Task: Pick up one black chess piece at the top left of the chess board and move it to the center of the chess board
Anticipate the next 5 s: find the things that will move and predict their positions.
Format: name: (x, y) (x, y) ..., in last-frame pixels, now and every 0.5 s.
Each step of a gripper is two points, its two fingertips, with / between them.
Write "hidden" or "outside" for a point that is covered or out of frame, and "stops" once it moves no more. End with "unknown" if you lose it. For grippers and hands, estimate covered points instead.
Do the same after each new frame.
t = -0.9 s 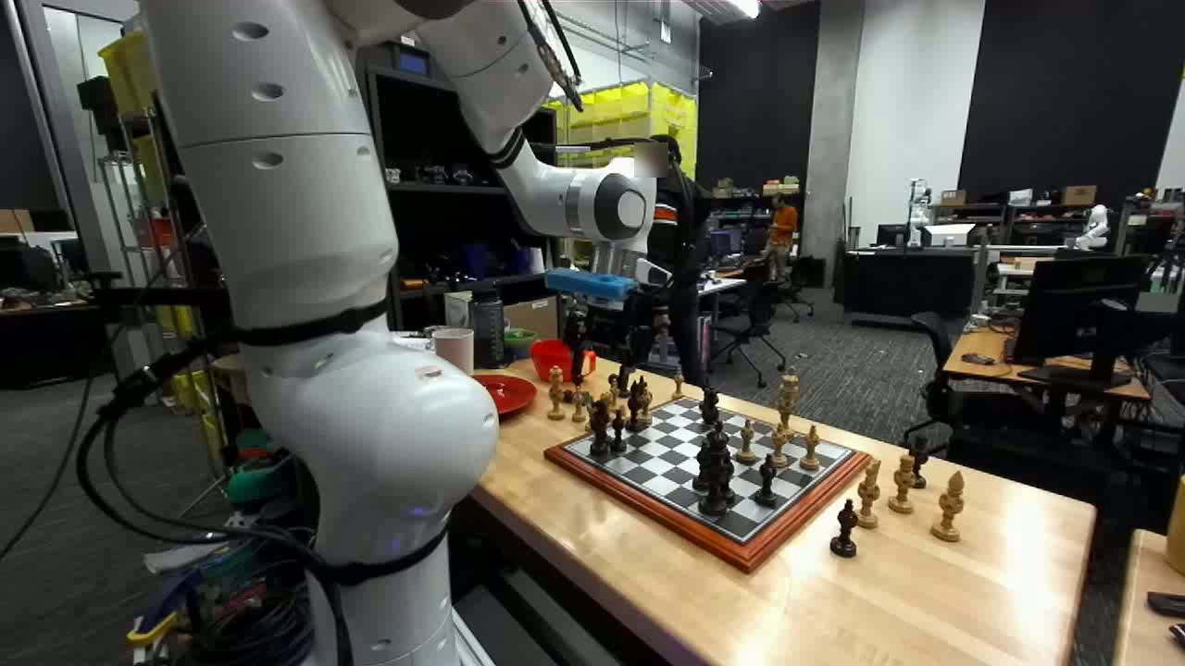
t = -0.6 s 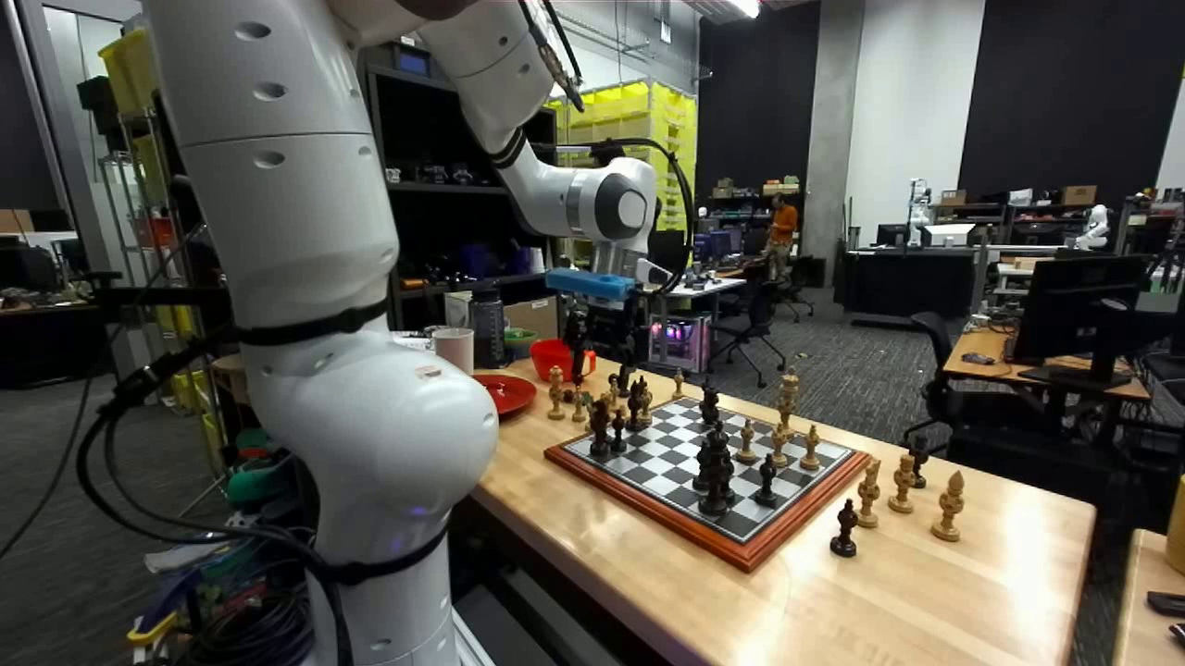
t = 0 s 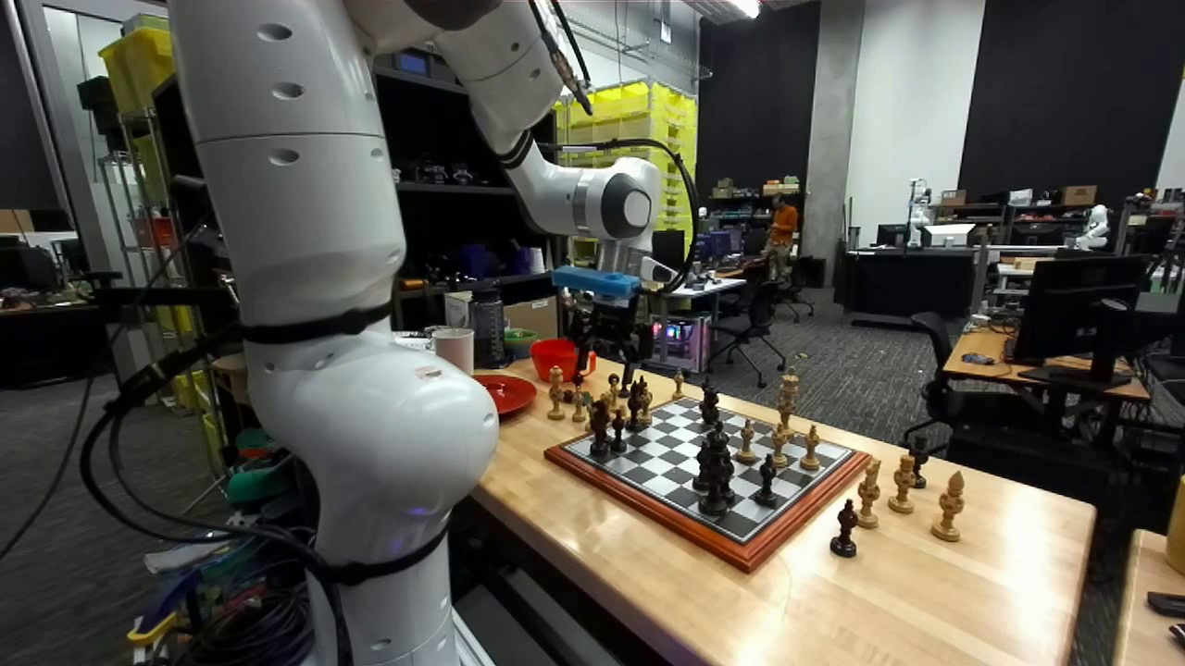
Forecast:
black chess pawn: (707, 400) (707, 400) (707, 400) (707, 400) (707, 400) (707, 400) (707, 400) (707, 400) (707, 398) (706, 382) (699, 346)
gripper: (625, 385)/(583, 372) (648, 367)/(604, 360) (662, 361)/(620, 354) (670, 362)/(629, 353) (700, 364)/(659, 354) (714, 374)/(676, 364) (725, 381)/(688, 370) (724, 382)/(688, 371) (712, 392)/(696, 387) (710, 382)/(701, 379) (705, 332)/(695, 329)

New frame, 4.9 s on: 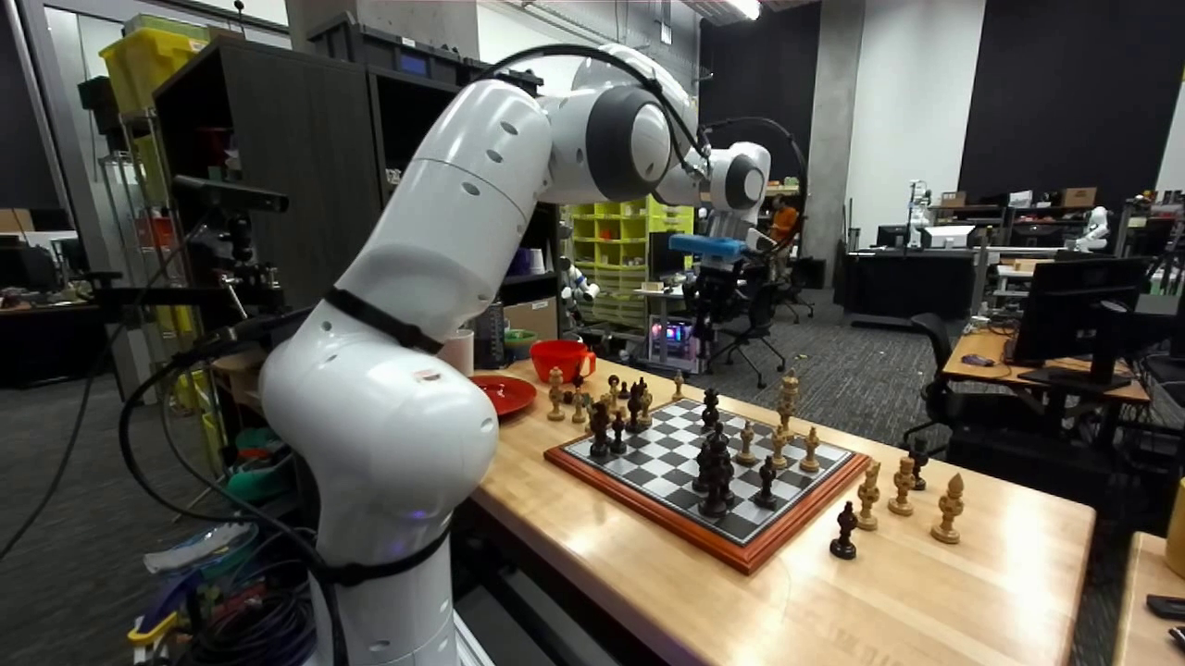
black chess pawn: (702, 346) (684, 343) (666, 340) (651, 356) (654, 389) (666, 422) (667, 440) (661, 432) (654, 432) (646, 434) (644, 438)
gripper: (706, 340)/(696, 337) (692, 302)/(681, 298) (677, 320)/(665, 314) (657, 353)/(645, 346) (660, 387)/(648, 380) (673, 421)/(661, 415) (675, 435)/(662, 429) (669, 432)/(656, 426) (657, 429)/(644, 424) (655, 431)/(639, 423) (671, 430)/(630, 412)

